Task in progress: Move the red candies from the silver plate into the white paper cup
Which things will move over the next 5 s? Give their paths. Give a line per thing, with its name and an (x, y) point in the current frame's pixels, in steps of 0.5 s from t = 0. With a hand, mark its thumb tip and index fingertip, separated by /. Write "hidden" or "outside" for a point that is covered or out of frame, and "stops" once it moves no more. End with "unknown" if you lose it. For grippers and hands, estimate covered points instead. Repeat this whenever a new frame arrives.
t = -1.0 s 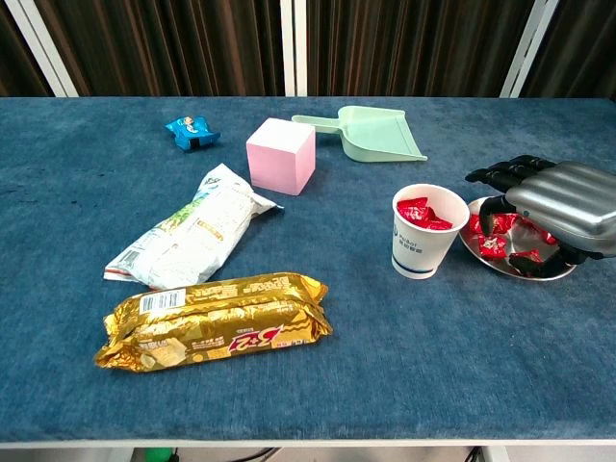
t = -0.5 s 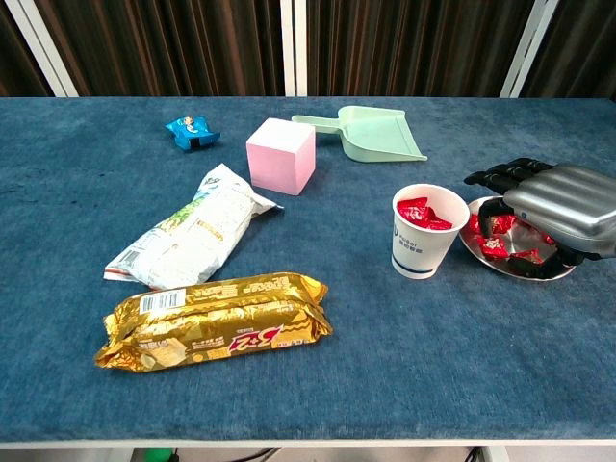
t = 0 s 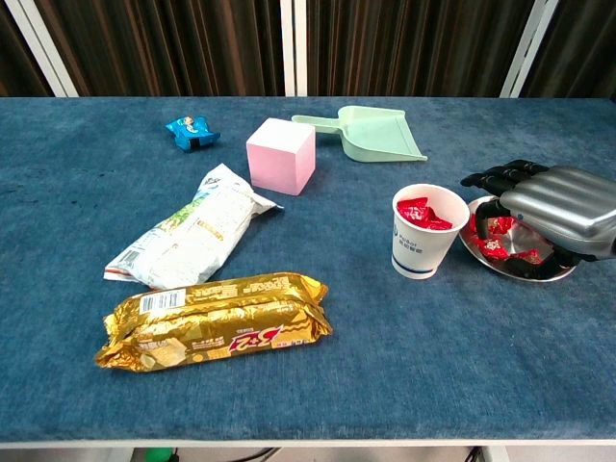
red wrapped candy: (491, 248) (491, 249) (498, 247) (500, 218) (464, 176) (431, 196) (431, 196) (431, 196) (431, 196) (431, 196) (425, 202)
red wrapped candy: (491, 224) (491, 224) (491, 224) (491, 224) (491, 224) (491, 224) (491, 224) (492, 225) (494, 228) (483, 193) (446, 196)
black and silver robot hand: (507, 263)/(483, 237) (505, 261)/(482, 236) (504, 257)/(490, 238) (503, 228)/(493, 210) (472, 183)/(455, 149) (473, 199)/(435, 105) (520, 214)/(483, 160) (506, 235)/(485, 202) (499, 239)/(486, 217) (488, 198)/(481, 186) (449, 200)/(440, 187)

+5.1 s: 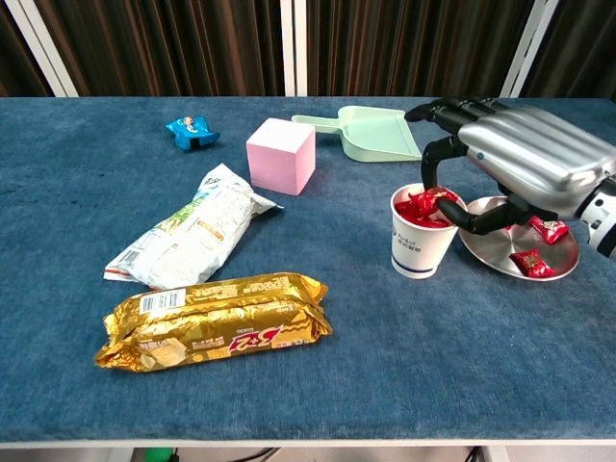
red wrapped candy: (438, 197) (427, 202) (425, 203) (425, 203) (425, 203) (425, 203) (425, 203) (425, 203) (425, 203) (421, 204) (418, 206)
red wrapped candy: (531, 264) (531, 264) (531, 264) (531, 264) (531, 264) (531, 264) (528, 261) (526, 257) (512, 220) (464, 185) (439, 203)
black and silver robot hand: (440, 202)/(430, 189) (465, 204)/(428, 118) (523, 226)/(485, 153) (561, 265)/(524, 231) (551, 267)/(513, 235) (553, 269)/(500, 224) (545, 268)/(503, 234) (539, 263)/(516, 245) (522, 225)/(512, 210) (475, 192)/(466, 175) (451, 212)/(436, 193)

